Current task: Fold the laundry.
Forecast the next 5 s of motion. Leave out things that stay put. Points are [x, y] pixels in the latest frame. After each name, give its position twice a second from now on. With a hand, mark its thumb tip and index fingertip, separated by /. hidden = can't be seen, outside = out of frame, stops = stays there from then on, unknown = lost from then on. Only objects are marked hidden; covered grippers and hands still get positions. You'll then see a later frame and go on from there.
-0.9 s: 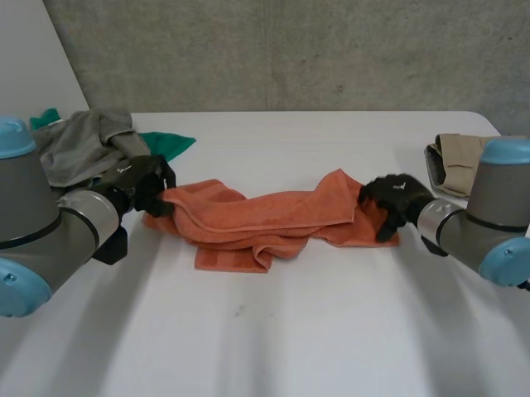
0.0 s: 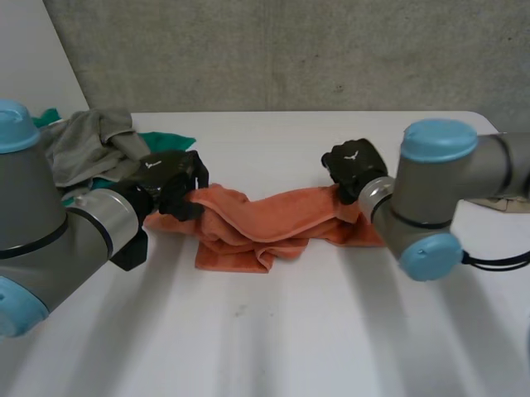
orange towel: [267, 223] [286, 128] [300, 132] [309, 203] [311, 217] [311, 217] [312, 217] [311, 218] [316, 226] [316, 220] [310, 198]
left black-gloved robot hand: [199, 211]/[203, 188] [196, 65]/[200, 54] [193, 90]/[203, 65] [189, 229]/[209, 173] [181, 253]/[201, 208] [173, 250]/[191, 221] [180, 230]/[192, 207] [153, 214]/[163, 194] [139, 198]/[150, 179] [149, 195]/[158, 177] [157, 205]/[163, 185]
right black-gloved robot hand: [345, 199]/[335, 181] [406, 65]/[400, 54] [429, 84]/[424, 74] [426, 205]/[421, 193] [421, 234]/[415, 221] [416, 240]/[410, 226] [412, 244]/[406, 231] [438, 241]/[427, 227] [460, 230]/[446, 218] [454, 230]/[437, 212] [437, 240]/[419, 210]

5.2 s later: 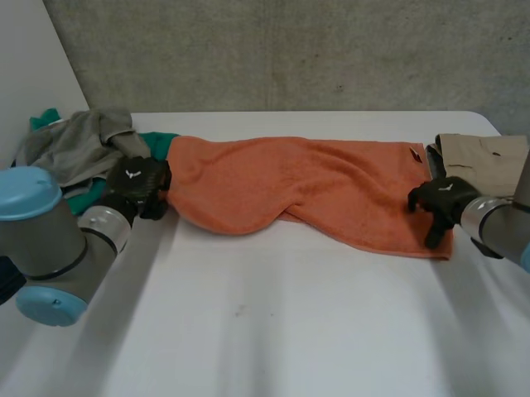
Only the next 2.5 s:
orange towel: [308, 189] [305, 188] [302, 202] [300, 202] [298, 116] [291, 84]
left black-gloved robot hand: [161, 209]/[166, 189] [156, 200]/[158, 180] [140, 223]/[146, 202] [102, 217]/[121, 194] [102, 85]/[110, 64] [106, 103]/[110, 83]
right black-gloved robot hand: [431, 243]/[412, 208] [441, 242]/[426, 214] [465, 256]/[450, 235] [519, 212]/[503, 193] [518, 88]/[514, 68] [502, 103]/[494, 82]

